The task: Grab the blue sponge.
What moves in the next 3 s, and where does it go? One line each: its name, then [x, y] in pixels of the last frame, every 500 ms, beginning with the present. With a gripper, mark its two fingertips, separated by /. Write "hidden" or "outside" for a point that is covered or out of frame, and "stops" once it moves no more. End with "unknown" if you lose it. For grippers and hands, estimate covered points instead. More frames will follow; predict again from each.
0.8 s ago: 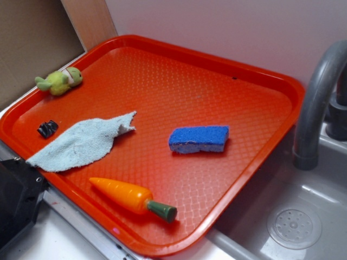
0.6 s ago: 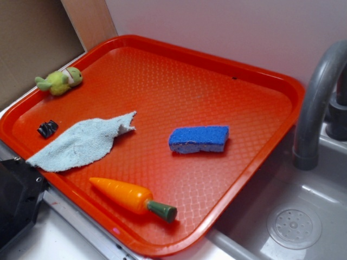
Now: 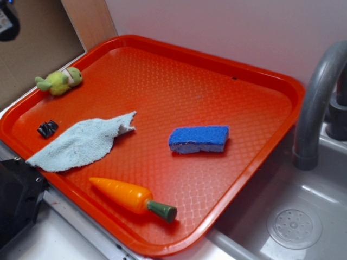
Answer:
blue sponge: [198, 139] [198, 139] [198, 139] [198, 139] [198, 139] [185, 136] [139, 70]
robot's right gripper: outside/[21, 16] [105, 31]/[106, 51] [159, 69]/[162, 97] [182, 107]/[187, 139] [197, 120]/[201, 153] [198, 126]/[202, 147] [137, 61]/[151, 79]

